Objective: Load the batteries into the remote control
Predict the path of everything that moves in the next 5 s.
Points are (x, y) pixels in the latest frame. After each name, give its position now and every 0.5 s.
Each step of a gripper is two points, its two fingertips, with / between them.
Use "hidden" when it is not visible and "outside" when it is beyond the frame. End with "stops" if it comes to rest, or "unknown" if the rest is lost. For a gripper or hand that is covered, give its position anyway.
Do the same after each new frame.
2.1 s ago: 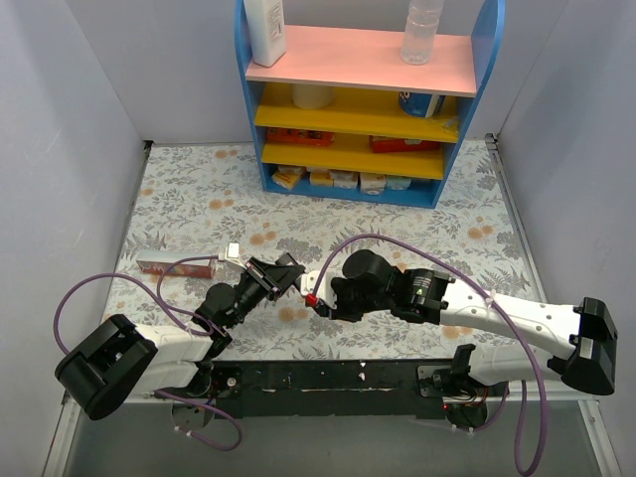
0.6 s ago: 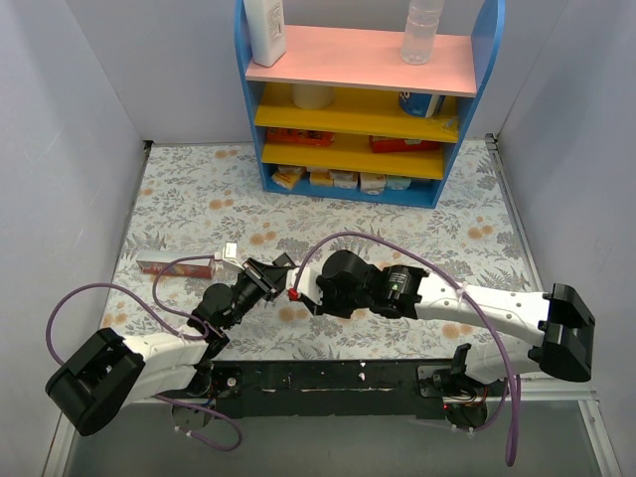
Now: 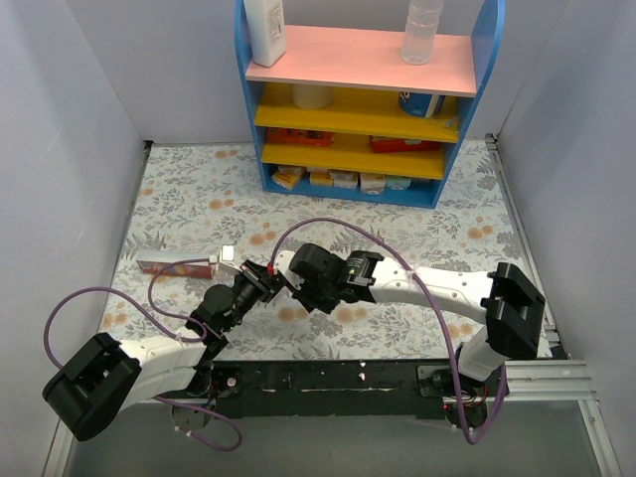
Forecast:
black remote control: (293, 281) (294, 283) (287, 281) (276, 277) (275, 278) (279, 279) (286, 280) (290, 278) stops
robot's left gripper: (295, 270)/(296, 268) (290, 268)/(292, 266) (283, 267)/(285, 265) (269, 262)/(271, 260) (265, 264)/(267, 262) (272, 266)/(274, 264) (280, 266)/(282, 264) (286, 262)/(288, 260) stops
robot's right gripper: (316, 301)/(316, 301) (313, 296)/(313, 295) (315, 292)/(332, 271) (322, 311)/(340, 291) (325, 309)/(339, 297) (331, 304)/(342, 295) (325, 292)/(335, 281) (315, 303)/(324, 291) (314, 302)/(323, 290) stops

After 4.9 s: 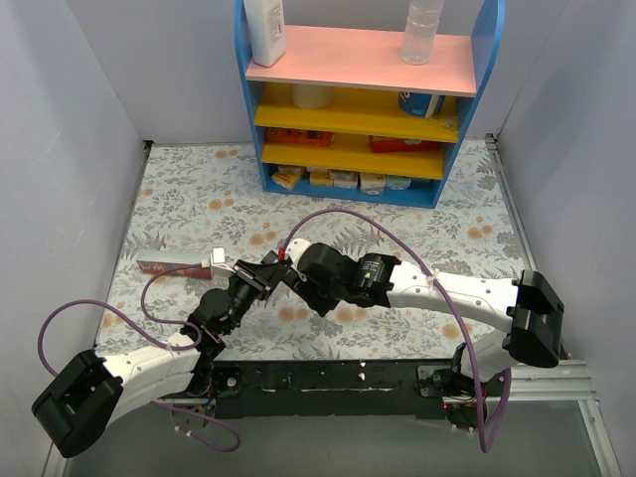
black remote control: (291, 277) (291, 276) (290, 276) (289, 275) (288, 275) (288, 273) (292, 273) (299, 279) (304, 283) (312, 292) (328, 303)
robot's left gripper: (289, 263)/(290, 261) (289, 263)/(290, 261) (287, 262)/(288, 260) (286, 261)/(287, 259) (286, 261)/(287, 259) (287, 259)/(288, 257) (291, 260)/(292, 258) (297, 265)/(298, 263) (303, 270)/(304, 269) (312, 275)/(314, 274) (327, 288)/(331, 287)
robot's right gripper: (310, 305)/(319, 293) (310, 304)/(319, 292) (309, 304)/(318, 292) (309, 303)/(318, 291) (308, 302)/(317, 290) (309, 299)/(318, 286) (312, 296)/(321, 284) (318, 299)/(326, 287) (320, 304)/(327, 292) (307, 281)/(324, 260) (355, 276)/(382, 258)

